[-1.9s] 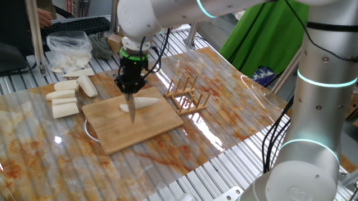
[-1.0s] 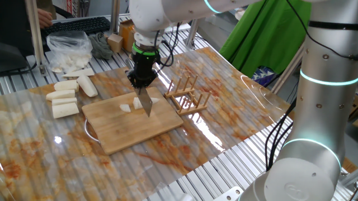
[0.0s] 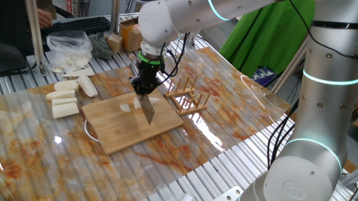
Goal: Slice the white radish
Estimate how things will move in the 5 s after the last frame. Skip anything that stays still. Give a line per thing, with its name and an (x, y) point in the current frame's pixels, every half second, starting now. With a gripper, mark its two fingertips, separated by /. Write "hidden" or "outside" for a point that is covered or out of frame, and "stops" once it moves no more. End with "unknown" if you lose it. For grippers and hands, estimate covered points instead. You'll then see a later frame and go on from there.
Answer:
steel cleaver knife: (143, 99) (142, 100) (141, 104) (139, 106) (138, 105) (141, 102) (144, 99) (145, 100) (145, 102) stops
gripper: (140, 100)/(141, 100) (140, 100)/(140, 100) (138, 105)/(138, 105) (139, 107)/(139, 107) (136, 105)/(136, 105) (140, 101)/(140, 101) (142, 100)/(143, 100) (144, 100)/(144, 100) (144, 102)/(144, 102) (141, 104)/(142, 104) (140, 105)/(141, 105)

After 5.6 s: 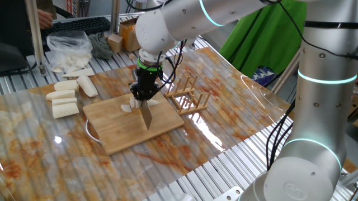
gripper: (141, 106)/(141, 106) (143, 105)/(144, 105) (142, 107)/(142, 107) (142, 107)/(142, 107) (139, 107)/(140, 107) (140, 106)/(141, 106) (142, 104)/(142, 104) (142, 103)/(143, 103) (146, 101)/(146, 101) stops

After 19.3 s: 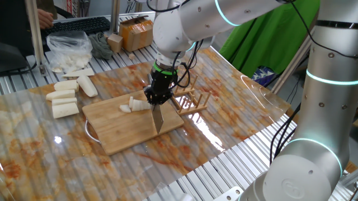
steel cleaver knife: (156, 109) (155, 107) (160, 100) (166, 92) (175, 79) (181, 77) (183, 79) (185, 81) (182, 84) (181, 87) (179, 90)
gripper: (153, 109)/(153, 109) (152, 108)/(153, 108) (157, 102)/(157, 102) (163, 92)/(163, 92) (171, 80)/(171, 80) (178, 77)/(179, 77) (182, 78)/(182, 78) (182, 82)/(182, 82) (179, 84)/(179, 84) (176, 87)/(177, 87) (176, 90)/(176, 90)

